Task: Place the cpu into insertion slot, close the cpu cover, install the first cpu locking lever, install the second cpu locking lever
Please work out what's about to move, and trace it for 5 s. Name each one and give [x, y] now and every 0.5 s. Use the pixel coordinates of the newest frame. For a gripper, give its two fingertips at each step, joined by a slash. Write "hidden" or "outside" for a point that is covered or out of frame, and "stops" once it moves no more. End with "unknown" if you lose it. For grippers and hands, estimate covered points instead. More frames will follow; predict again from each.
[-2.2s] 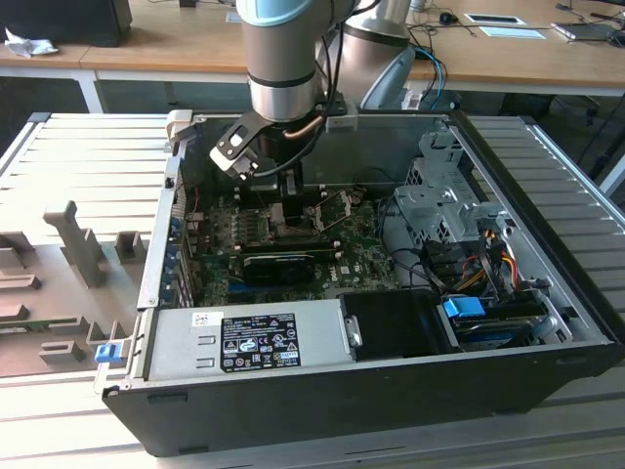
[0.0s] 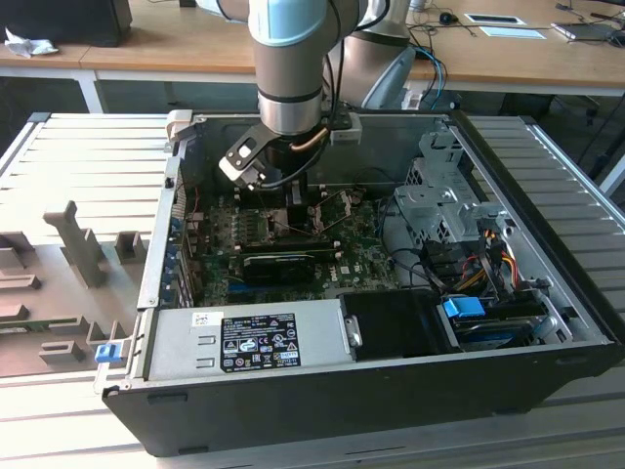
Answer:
gripper: [300, 241]/[298, 220] [301, 242]/[299, 222] [301, 242]/[299, 221] [301, 242]/[299, 222] [301, 242]/[299, 222] [301, 243]/[299, 219] [301, 239]/[299, 216] [301, 234]/[299, 222] [300, 225]/[300, 225] stops

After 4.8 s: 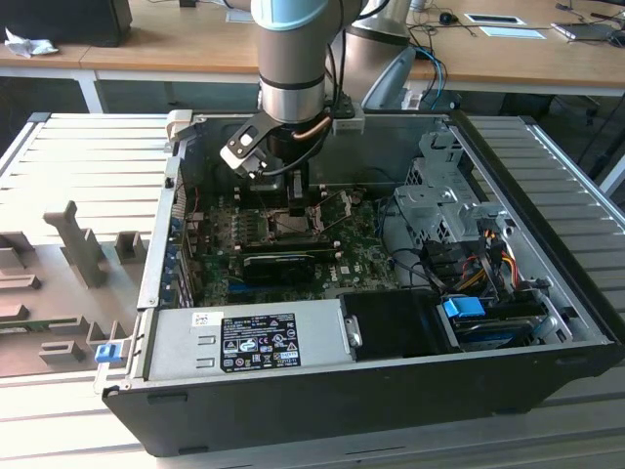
gripper: [300, 223]/[300, 223] [303, 219]/[303, 219] [307, 217]/[307, 216] [308, 210]/[308, 210] [311, 207]/[311, 207] [319, 206]/[319, 206] [322, 205]/[322, 205] [327, 204]/[327, 204] [330, 204]/[330, 204] [332, 204]/[332, 204] [335, 204]/[335, 204]

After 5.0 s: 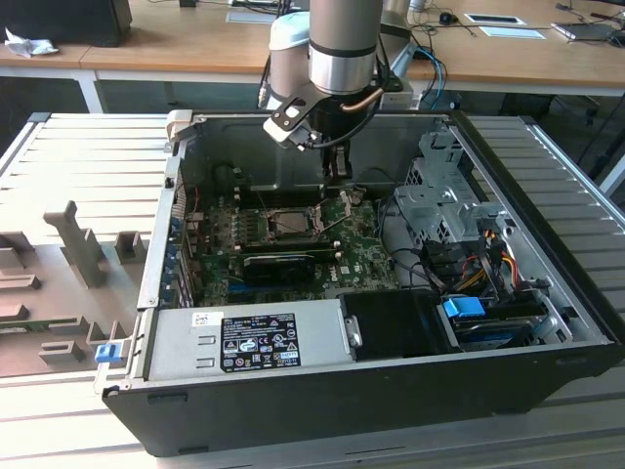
gripper: [335, 204]/[335, 204] [341, 204]/[341, 203] [343, 204]/[343, 203] [346, 204]/[346, 203] [348, 203]/[348, 203] [354, 203]/[354, 203] [362, 203]/[362, 203] [367, 205]/[367, 205] [364, 209]/[364, 208] [358, 209]/[358, 209] [356, 209]/[356, 209]

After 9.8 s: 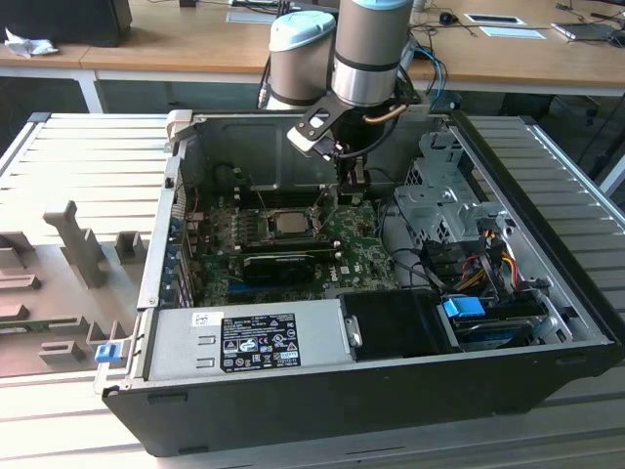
metal CPU socket cover: [324, 207] [322, 207] [321, 206] [315, 209] [308, 213] [301, 216] [294, 220] stops
gripper: [348, 210]/[348, 209] [346, 210]/[346, 210] [342, 210]/[342, 210] [333, 211]/[332, 210] [321, 216]/[321, 216] [315, 221]/[315, 221] [304, 222]/[303, 222] [297, 222]/[297, 222] stops

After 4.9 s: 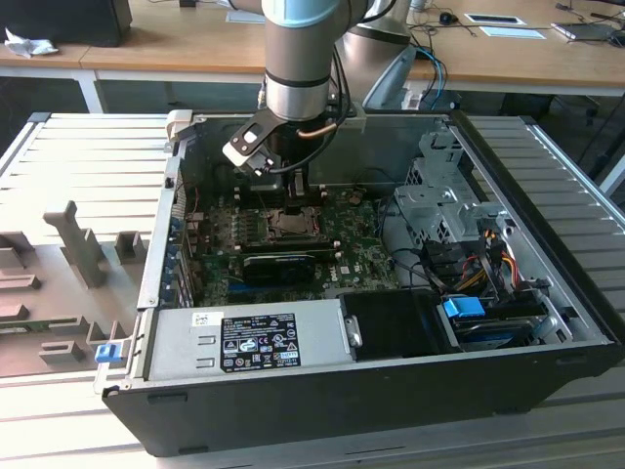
gripper: [295, 222]/[295, 222] [295, 222]/[295, 221] [295, 221]/[295, 221] [295, 221]/[295, 221] [295, 221]/[295, 220] [295, 220]/[295, 220] [296, 219]/[295, 218] [296, 215]/[296, 215] [295, 210]/[295, 210] stops

